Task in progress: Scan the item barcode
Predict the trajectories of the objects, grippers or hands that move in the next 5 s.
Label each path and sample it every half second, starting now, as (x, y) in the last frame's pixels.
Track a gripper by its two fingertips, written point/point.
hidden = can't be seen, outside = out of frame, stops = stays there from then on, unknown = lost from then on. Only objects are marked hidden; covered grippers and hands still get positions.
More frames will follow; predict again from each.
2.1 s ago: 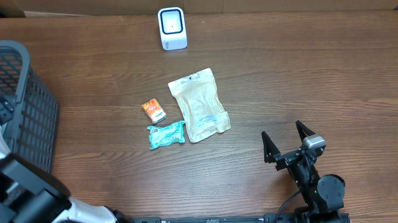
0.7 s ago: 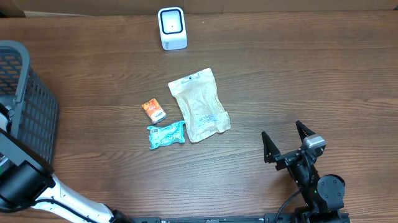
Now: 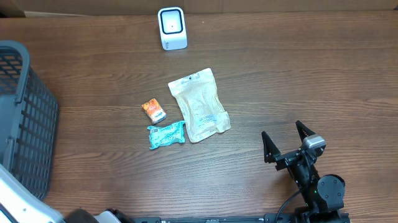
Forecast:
small teal tissue pack: hidden (91, 82) (142, 97) (173, 105) (172, 105) (169, 106) stops
robot's left gripper: outside (95, 75)/(95, 75) (161, 98)/(161, 98) (179, 95)/(179, 95) (183, 83)/(183, 83) (177, 95)/(177, 95) (161, 88)/(161, 88) (123, 43)/(139, 44) (23, 52)/(56, 43) outside outside

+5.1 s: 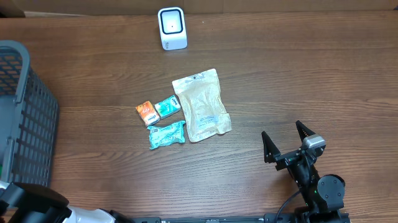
jar with green lid: hidden hidden hidden hidden hidden hidden hidden (3, 51) (34, 57) (87, 68) (139, 78)
robot's left gripper: outside outside outside outside outside outside outside outside (34, 45)/(56, 38) (142, 76)/(159, 76) (156, 76)/(172, 79)

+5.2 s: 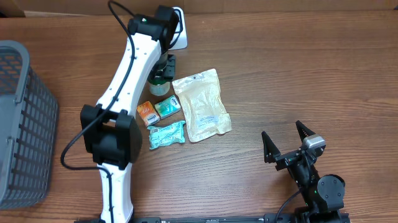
jar with green lid: (160, 82) (152, 86) stops
robot's left gripper: (148, 76)/(163, 77) (140, 83)/(158, 80) (135, 82)/(158, 79) (43, 59)/(88, 49) (22, 66)/(65, 50) (22, 66)/(65, 50) (22, 66)/(65, 50) (22, 66)/(65, 51) (22, 66)/(65, 51) (22, 63)/(65, 48) (83, 47)/(83, 47)
robot's right gripper: (264, 134)/(294, 123) (264, 134)/(294, 123) (264, 134)/(294, 123) (264, 134)/(294, 123) (264, 134)/(294, 123) (264, 134)/(295, 122) (259, 140)/(286, 128) (254, 118)/(282, 113) (241, 101)/(266, 102) (241, 105)/(266, 107) (241, 105)/(266, 107)

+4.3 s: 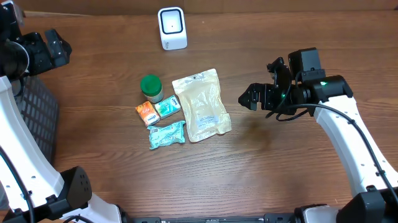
beige snack pouch: (202, 105) (202, 105) (202, 105) (202, 105) (202, 105) (202, 105) (206, 104) (213, 102) (219, 104) (226, 110) (233, 115)
robot's left gripper: (22, 66)/(65, 51) (46, 57)/(70, 46) (162, 61)/(162, 61) (189, 96)/(189, 96) (186, 110)/(186, 110) (189, 112)/(189, 112) (188, 114)/(188, 114) stops
robot's right gripper: (241, 104)/(266, 106) (241, 105)/(266, 107) (242, 102)/(265, 104) (239, 95)/(250, 97) (234, 95)/(242, 96) (229, 97)/(237, 99) (217, 107)/(225, 109) (207, 110)/(207, 110) (247, 103)/(247, 103) (243, 119)/(249, 118) (227, 102)/(244, 103)

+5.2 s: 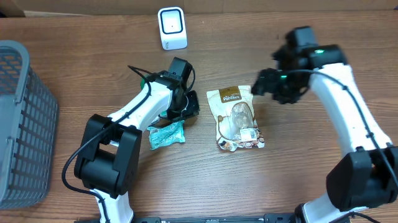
beige snack pouch: (236, 118) (236, 118) (237, 118) (237, 118) (239, 115) (242, 110) (242, 113) (243, 118) (249, 119) stops
robot's left gripper: (193, 112)/(193, 112) (212, 113)/(213, 113) (181, 86)/(182, 86) (179, 78)/(179, 78) (178, 77)/(178, 77) (178, 77)/(178, 77) (176, 75)/(176, 75) (175, 74)/(175, 74) (178, 75)/(178, 75) (202, 81)/(204, 81) (204, 85)/(204, 85)
robot's right gripper: (256, 95)/(274, 99) (258, 103)/(273, 108) (208, 125)/(220, 126) (215, 150)/(230, 151) (253, 126)/(268, 130) (245, 99)/(264, 97) (233, 78)/(246, 81) (213, 97)/(225, 102) (212, 125)/(227, 125) (282, 107)/(296, 114) (262, 111)/(277, 114)

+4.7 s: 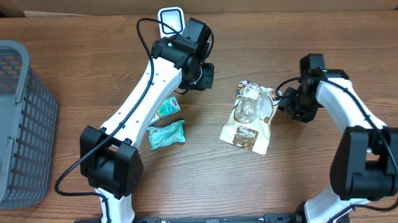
beige snack pouch: (250, 118) (246, 118) (241, 118) (239, 118) (223, 119) (220, 119) (222, 119) (224, 119) stops
robot's left gripper: (203, 84)/(204, 84) (204, 85)/(204, 85) (204, 85)/(204, 85) (205, 84)/(205, 84) (205, 85)/(205, 85) (199, 105)/(199, 105) (198, 113)/(199, 113) (204, 106)/(204, 106) (211, 113)/(211, 113) stops
robot's right gripper: (279, 111)/(293, 117) (249, 112)/(264, 113) (237, 116)/(251, 116) (271, 105)/(286, 109) (245, 111)/(259, 111) (251, 104)/(265, 107) (251, 107)/(265, 109) (250, 109)/(264, 111) (249, 108)/(263, 110) (239, 107)/(251, 110) (242, 115)/(251, 120)

